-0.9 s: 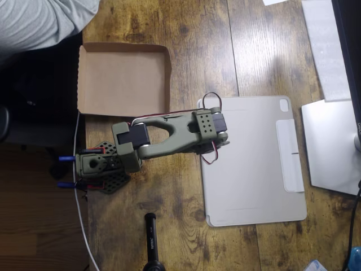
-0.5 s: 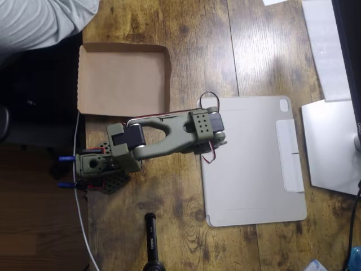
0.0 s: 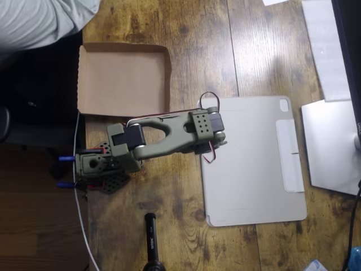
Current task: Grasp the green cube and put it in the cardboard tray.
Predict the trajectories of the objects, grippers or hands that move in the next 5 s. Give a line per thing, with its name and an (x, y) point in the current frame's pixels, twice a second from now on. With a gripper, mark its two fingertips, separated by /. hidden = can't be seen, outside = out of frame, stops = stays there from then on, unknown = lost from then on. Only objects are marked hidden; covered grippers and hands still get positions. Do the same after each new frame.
green cube: hidden hidden hidden (215, 130) (215, 130) (215, 130) (215, 130) (215, 130) (214, 130) (204, 120) (193, 108)
gripper: (164, 153)/(164, 153) (169, 149)/(169, 149) (182, 146)/(182, 146) (183, 131)/(194, 129) (194, 131)/(211, 128) (196, 134)/(217, 131) (192, 138)/(214, 135) (195, 135)/(215, 132) (198, 134)/(207, 133) (199, 135)/(207, 133) (188, 121)/(197, 119)

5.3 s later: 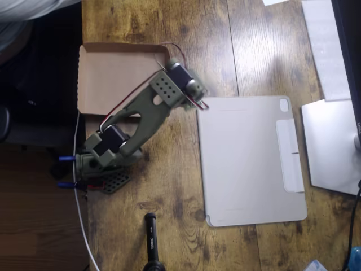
green cube: (186, 100) (165, 94) (139, 91) (127, 94) (127, 95) hidden hidden hidden (127, 95) stops
gripper: (176, 108)/(186, 103) (154, 102)/(162, 95) (130, 104)/(134, 95) (122, 110)/(125, 101) (123, 110)/(127, 97) (127, 108)/(131, 91) (144, 110)/(150, 96) (163, 122)/(169, 115) (178, 140)/(183, 136) (167, 153)/(167, 153) (166, 155)/(166, 155)

